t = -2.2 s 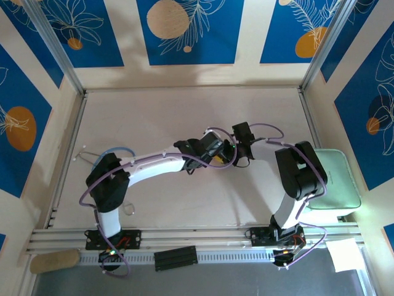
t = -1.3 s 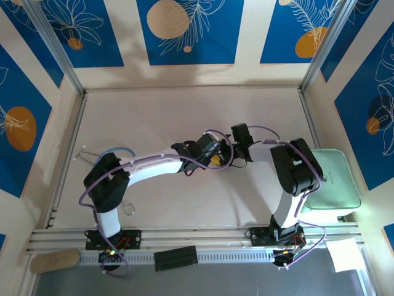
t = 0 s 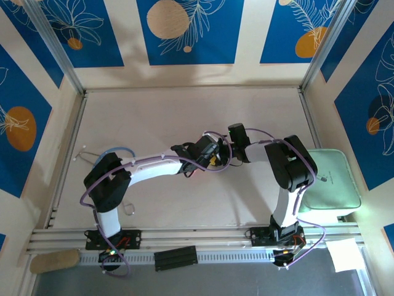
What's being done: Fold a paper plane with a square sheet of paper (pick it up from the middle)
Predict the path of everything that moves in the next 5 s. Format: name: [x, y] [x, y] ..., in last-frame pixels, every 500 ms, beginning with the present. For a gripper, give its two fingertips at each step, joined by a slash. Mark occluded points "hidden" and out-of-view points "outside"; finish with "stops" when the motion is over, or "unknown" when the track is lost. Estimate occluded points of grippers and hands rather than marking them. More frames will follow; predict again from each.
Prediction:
pink paper plane: [199, 154] [195, 155] [195, 155] [195, 155] [195, 155] [195, 155] [193, 149] [195, 153] stops
robot's left gripper: [200, 153]/[202, 154] [196, 152]/[204, 157] [170, 147]/[188, 148] [148, 160]/[167, 153] [147, 164]/[165, 156] [147, 165]/[164, 156] [157, 162]/[170, 152] [179, 163]/[183, 160] [190, 161]/[190, 161] stops
robot's right gripper: [201, 150]/[206, 159] [201, 154]/[205, 159] [209, 146]/[217, 151] [195, 163]/[204, 162] [194, 162]/[202, 161] [197, 163]/[199, 163] [191, 156]/[193, 157] [194, 161]/[196, 162] [195, 162]/[196, 163] [195, 160]/[199, 163] [204, 155]/[207, 157]

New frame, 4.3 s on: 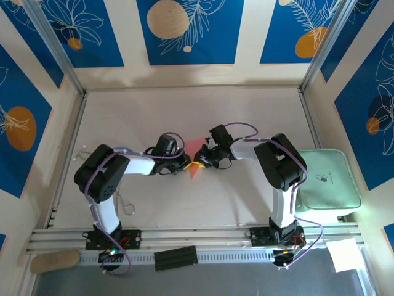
pink paper plane: [195, 154] [196, 154] [196, 155] [198, 155] [205, 156] [208, 158] stops
robot's left gripper: [191, 163]/[191, 163] [191, 163]/[191, 163] [191, 163]/[192, 163] [189, 158]/[192, 157] [193, 162]/[202, 167] [199, 163]/[205, 172] [200, 166]/[205, 174] [202, 164]/[206, 171] [203, 167]/[205, 171] stops
robot's right gripper: [195, 162]/[196, 163] [202, 156]/[206, 159] [202, 155]/[204, 157] [207, 158]/[207, 158] [215, 160]/[215, 160] [216, 161]/[217, 161] [215, 161]/[216, 161] [214, 162]/[215, 162] [213, 162]/[215, 165] [212, 159]/[217, 166] [214, 162]/[216, 165]

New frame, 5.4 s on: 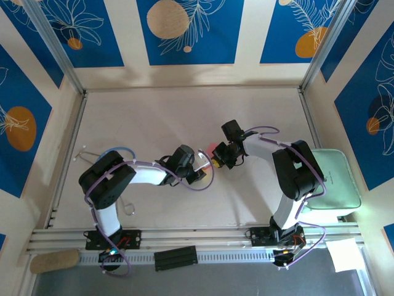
robot's left gripper: [201, 167]/[205, 173] [201, 169]/[203, 172] [202, 170]/[203, 172] [204, 170]/[205, 171] [207, 169]/[207, 169] [207, 169]/[208, 169] [207, 169]/[208, 169] [207, 168]/[208, 168] [204, 169]/[207, 168] [201, 170]/[204, 169] [204, 164]/[206, 164]
robot's right gripper: [215, 163]/[215, 163] [213, 161]/[217, 165] [219, 151]/[226, 159] [223, 153]/[230, 159] [217, 153]/[223, 158] [209, 153]/[214, 158] stops

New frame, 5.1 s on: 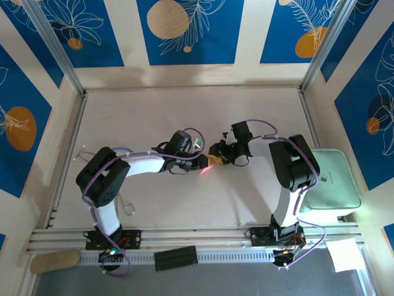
robot's left gripper: [207, 165]/[209, 165] [208, 168]/[210, 167] [207, 169]/[208, 169] [207, 169]/[208, 169] [206, 170]/[206, 170] [206, 170]/[206, 170] [206, 170]/[206, 170] [206, 170]/[206, 170] [204, 171]/[205, 171] stops

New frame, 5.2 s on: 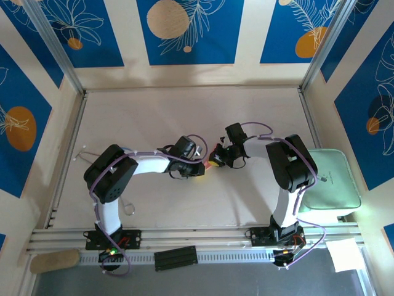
pink paper plane: [209, 159] [209, 159] [209, 160] [207, 161] [206, 162] [206, 163] [206, 162] [204, 163] [201, 165] [198, 167] [198, 168]
robot's left gripper: [203, 173]/[204, 173] [200, 177]/[201, 177] [205, 168]/[206, 168] [204, 172]/[204, 172] [196, 180]/[196, 180] [200, 172]/[200, 172] [201, 172]/[201, 172] [201, 172]/[201, 172] [197, 173]/[197, 173] stops
robot's right gripper: [210, 162]/[211, 163] [210, 163]/[211, 163] [210, 163]/[210, 163] [209, 163]/[210, 164] [208, 165]/[209, 165] [207, 165]/[208, 165] [206, 164]/[207, 164] [211, 161]/[212, 161] [208, 162]/[209, 163] [202, 166]/[203, 166] [214, 157]/[215, 157]

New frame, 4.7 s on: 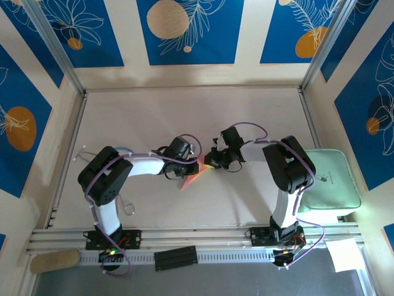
pink paper plane: [197, 168] [198, 168] [197, 168] [197, 168] [196, 168] [189, 164] [182, 164] [183, 167] [185, 167] stops
robot's left gripper: [197, 171]/[197, 171] [197, 170]/[197, 170] [181, 150]/[195, 148] [141, 153]/[162, 147] [141, 157]/[161, 152] [140, 158]/[159, 152] [144, 163]/[158, 154] [159, 166]/[166, 161] [175, 168]/[179, 165] [175, 165]/[175, 165] [170, 165]/[173, 162]
robot's right gripper: [205, 164]/[206, 164] [217, 155]/[218, 155] [223, 147]/[230, 151] [197, 159]/[209, 164] [198, 167]/[206, 169] [200, 164]/[200, 164] [184, 158]/[184, 158] [193, 165]/[193, 165] stops

